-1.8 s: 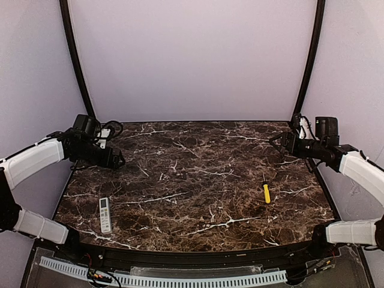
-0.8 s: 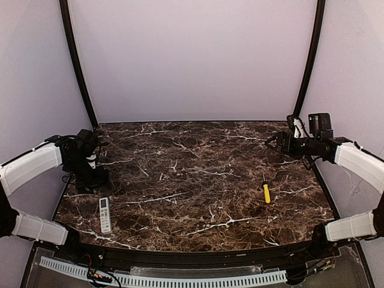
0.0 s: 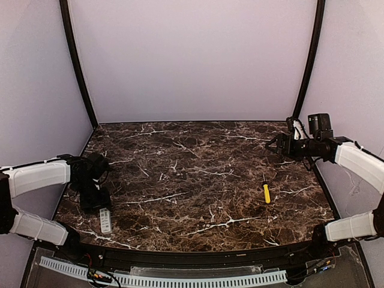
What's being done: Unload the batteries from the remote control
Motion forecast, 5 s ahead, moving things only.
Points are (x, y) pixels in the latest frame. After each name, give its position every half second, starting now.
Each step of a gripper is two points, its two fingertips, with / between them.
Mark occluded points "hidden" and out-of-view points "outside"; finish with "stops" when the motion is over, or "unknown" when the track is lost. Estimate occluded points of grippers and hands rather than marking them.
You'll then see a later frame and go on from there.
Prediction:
white remote control: (105, 215) (106, 215) (125, 189) (155, 164) (178, 146) (184, 135) (185, 133) (184, 133) (190, 138) (201, 151) (204, 158)
robot's left gripper: (97, 213)/(111, 210) (102, 215)/(110, 212) (121, 188)/(128, 184) (153, 166)/(158, 162) (183, 149)/(183, 145) (188, 133)/(185, 129) (189, 132)/(186, 129) (189, 132)/(186, 129) (182, 134)/(180, 129) (160, 145)/(168, 145) (159, 157)/(170, 157)
robot's right gripper: (266, 146)/(281, 152) (266, 146)/(281, 151) (266, 145)/(280, 150) (262, 137)/(269, 140) (236, 144)/(240, 145) (196, 141)/(205, 144) (179, 141)/(188, 144) (179, 146)/(182, 148) (184, 154)/(189, 153) (203, 167)/(208, 162) (211, 171)/(215, 164)

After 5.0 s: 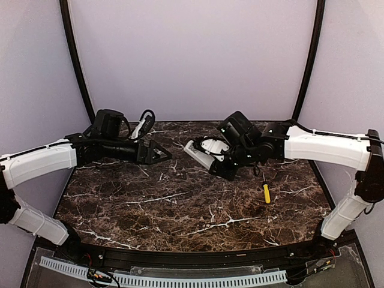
white remote control: (205, 158) (200, 163) (196, 165) (193, 169) (192, 169) (191, 169) (191, 170) (190, 167) (185, 159) (183, 151) (188, 145)
white battery cover: hidden hidden hidden hidden hidden hidden hidden hidden (197, 164) (196, 154) (203, 148)
robot's left gripper: (160, 158)/(171, 157) (172, 161)/(179, 156) (175, 164)/(181, 159) (179, 165)/(184, 160) (183, 167)/(187, 163) (185, 169)/(189, 166) (187, 169)/(189, 168) (186, 166)/(189, 165) (173, 157)/(175, 156) (176, 149)/(178, 147) (180, 145)/(180, 142)
robot's right gripper: (210, 172)/(215, 164) (205, 175)/(209, 166) (204, 177)/(207, 167) (202, 180)/(205, 170) (201, 180)/(204, 170) (200, 180)/(203, 170) (202, 181)/(205, 171) (203, 185)/(215, 159) (216, 150)/(236, 140) (208, 146)/(223, 150) (205, 139)/(216, 148)

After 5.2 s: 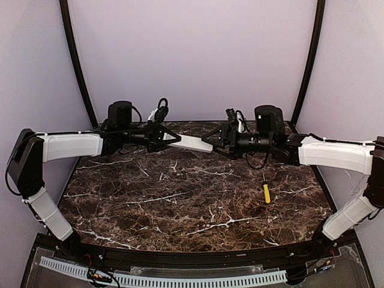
robot's right gripper: (203, 139)/(212, 148) (201, 137)/(206, 144) (199, 141)/(202, 146) (199, 141)/(201, 144) (199, 141)/(200, 144) (201, 140)/(208, 147) (206, 142)/(215, 148) (203, 145)/(211, 150) (205, 148)/(211, 151) (208, 147)/(212, 149) (209, 148)/(214, 151)

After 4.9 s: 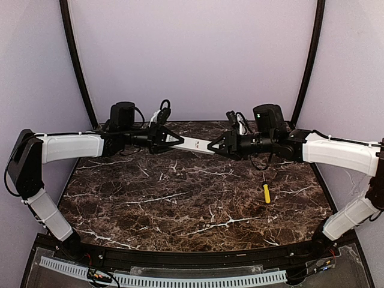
white remote control: (191, 144) (191, 145) (190, 146) (190, 146) (190, 146) (190, 146) (188, 152) (183, 156) (175, 162) (172, 168) (169, 169)
white battery cover: (209, 147) (209, 148) (208, 149) (207, 148) (208, 146) (211, 144) (218, 139) (232, 136) hidden hidden (244, 170)
robot's left gripper: (182, 144)/(183, 142) (182, 145)/(183, 142) (182, 146)/(182, 144) (182, 146)/(182, 144) (182, 146)/(182, 144) (181, 146)/(182, 144) (179, 152)/(181, 150) (175, 155)/(177, 154) (167, 161)/(169, 160) (164, 166)/(167, 165) (161, 167)/(164, 166)
robot's right gripper: (208, 147)/(214, 151) (211, 149)/(216, 152) (213, 151)/(216, 152) (214, 150)/(216, 150) (214, 148)/(215, 148) (214, 146)/(215, 146) (219, 143)/(219, 143) (232, 137)/(232, 137) (241, 147)/(242, 147) (247, 161)/(248, 161) (244, 169)/(244, 168)

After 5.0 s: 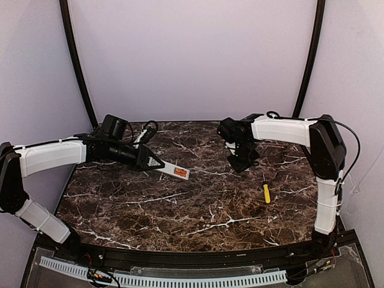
white remote control: (169, 169) (169, 169) (169, 180) (180, 194) (183, 200) (182, 202) (182, 204) stops
robot's left gripper: (161, 167)/(164, 166) (161, 167)/(164, 166) (161, 179)/(163, 178) (173, 192)/(175, 190) (177, 199)/(180, 197) (171, 203)/(179, 201) (162, 200)/(176, 200) (149, 187)/(169, 191) (135, 168)/(157, 174) (132, 162)/(154, 168) (132, 162)/(154, 168)
robot's right gripper: (244, 169)/(244, 169) (238, 169)/(242, 167) (233, 165)/(239, 163) (243, 170)/(255, 167) (251, 174)/(266, 171) (254, 173)/(272, 171) (255, 175)/(277, 172) (259, 180)/(281, 178) (262, 190)/(278, 189) (264, 195)/(275, 195) (267, 197)/(271, 197)

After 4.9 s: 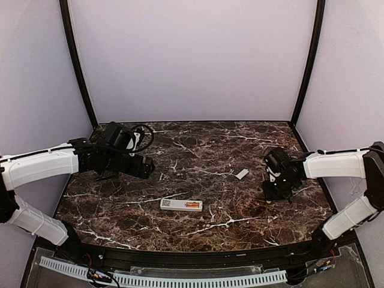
yellow-handled screwdriver: (266, 189) (262, 183) (236, 167) (210, 164) (202, 166) (200, 168) (200, 172) (200, 173) (203, 166) (207, 150) (210, 140)
robot's left gripper: (132, 162)/(154, 168) (134, 160)/(155, 166) (156, 156)/(168, 161) (180, 151)/(182, 153) (189, 153)/(189, 153) (191, 155)/(191, 155) (192, 160)/(191, 161) (191, 163)/(191, 163) (193, 156)/(193, 156) (195, 141)/(195, 141) (195, 128)/(195, 128)
robot's right gripper: (266, 197)/(271, 197) (263, 192)/(266, 191) (241, 177)/(243, 177) (219, 179)/(219, 177) (211, 181)/(211, 180) (211, 183)/(211, 181) (211, 186)/(211, 184) (211, 188)/(211, 186) (208, 179)/(212, 171) (209, 159)/(214, 156) (214, 140)/(214, 138)

